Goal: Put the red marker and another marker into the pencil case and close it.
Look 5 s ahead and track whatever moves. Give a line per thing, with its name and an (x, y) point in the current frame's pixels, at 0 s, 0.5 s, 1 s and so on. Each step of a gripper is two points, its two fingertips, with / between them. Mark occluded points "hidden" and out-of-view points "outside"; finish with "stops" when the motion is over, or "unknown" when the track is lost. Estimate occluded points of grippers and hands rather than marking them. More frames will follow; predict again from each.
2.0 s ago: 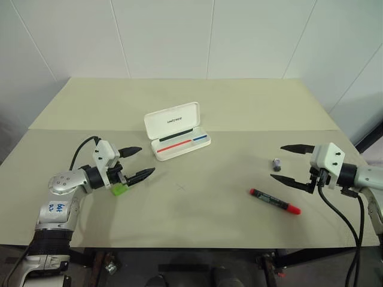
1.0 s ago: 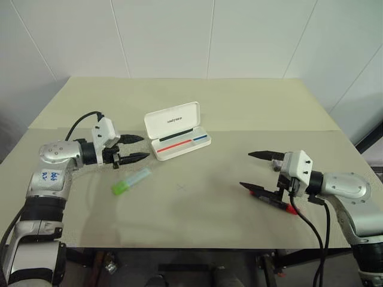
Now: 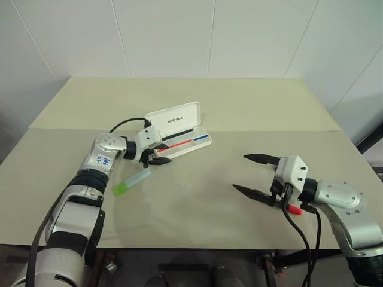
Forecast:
white pencil case: (178, 132) (178, 132) (180, 131) (205, 134) (199, 168) (202, 170) (200, 173) stops
left gripper: (169, 148)/(172, 160) (168, 151)/(172, 163) (171, 154)/(174, 158) (186, 160)/(187, 165) (176, 191)/(177, 197) (181, 194)/(182, 200) (187, 194)/(186, 206) (188, 181)/(182, 209) (175, 166)/(169, 199) (161, 158)/(156, 189) (158, 158)/(153, 188)
right gripper: (243, 156)/(232, 185) (237, 151)/(226, 181) (237, 147)/(226, 177) (238, 146)/(227, 176) (249, 155)/(238, 184) (252, 156)/(240, 185) (252, 156)/(241, 185) (254, 158)/(244, 187) (279, 173)/(271, 198) (282, 191)/(274, 212) (274, 197)/(271, 204)

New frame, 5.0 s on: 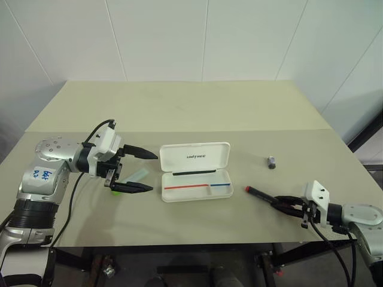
red-capped black marker: (271, 200) (255, 181) (220, 177) (202, 177) stops
green-capped pale blue marker: (131, 181) (131, 181) (131, 181) (131, 181) (131, 181) (131, 181) (131, 181) (131, 181) (137, 178) (144, 181) (167, 186)
left gripper: (158, 158)/(153, 188) (153, 160)/(149, 189) (144, 164)/(143, 192) (142, 165)/(142, 193) (143, 165)/(144, 193) (123, 165)/(130, 190) (115, 176)/(125, 196) (120, 177)/(129, 191) (126, 178)/(132, 187) (134, 181)/(138, 190) (156, 182)/(159, 193)
right gripper: (274, 197)/(271, 204) (259, 178)/(256, 185) (223, 173)/(222, 181) (204, 171)/(204, 180) (196, 157)/(196, 183) (222, 166)/(221, 198) (247, 154)/(241, 185) (247, 157)/(241, 188) (247, 157)/(241, 187) (246, 160)/(240, 190) (252, 167)/(244, 195)

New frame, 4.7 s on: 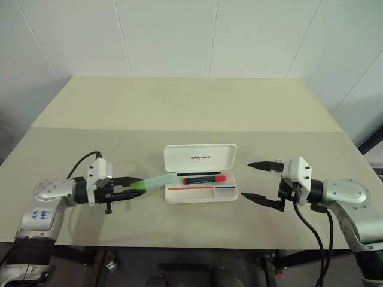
green-capped pale blue marker: (153, 182) (176, 188) (190, 191) stops
small purple-grey eraser: (276, 164) (276, 164) (276, 164) (276, 164) (276, 164) (276, 164) (276, 164) (276, 163) (271, 158) (253, 170) (235, 182)
left gripper: (143, 180)/(146, 191) (165, 183)/(168, 194) (179, 185)/(181, 196) (182, 182)/(184, 202) (188, 177)/(189, 204) (187, 166)/(192, 193) (182, 153)/(193, 180) (182, 153)/(192, 180) (181, 155)/(187, 182) (179, 159)/(185, 187) (178, 164)/(183, 191)
right gripper: (247, 165)/(241, 193) (256, 168)/(247, 196) (261, 170)/(250, 198) (262, 167)/(249, 195) (274, 158)/(256, 179) (282, 156)/(264, 166) (282, 161)/(269, 163) (277, 159)/(269, 162) (268, 153)/(262, 158) (249, 165)/(245, 171) (230, 178)/(228, 185)

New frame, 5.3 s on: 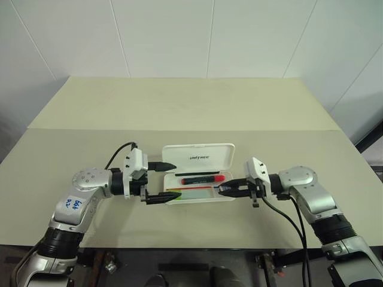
white pencil case: (200, 173) (200, 173) (200, 173) (200, 173) (200, 173) (200, 173) (200, 175) (202, 185) stops
left gripper: (177, 167)/(182, 194) (177, 167)/(181, 194) (170, 164)/(175, 189) (159, 163)/(160, 179) (160, 159)/(160, 160) (166, 141)/(167, 143) (171, 147)/(171, 149) (172, 164)/(172, 167) (181, 182)/(181, 184) (182, 185)/(181, 188) (186, 188)/(185, 190)
right gripper: (219, 185)/(218, 193) (215, 175)/(217, 203) (232, 167)/(230, 195) (250, 163)/(245, 190) (253, 154)/(245, 179) (253, 155)/(244, 180) (252, 156)/(243, 181) stops

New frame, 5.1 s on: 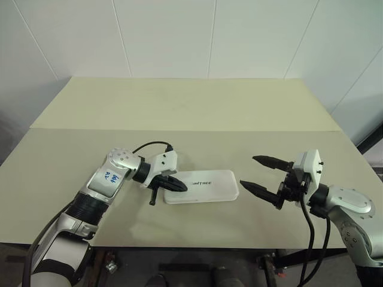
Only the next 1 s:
left gripper: (187, 188)/(186, 191) (176, 168)/(177, 181) (161, 155)/(165, 177)
right gripper: (252, 157)/(240, 181) (255, 153)/(242, 177) (264, 152)/(252, 177)

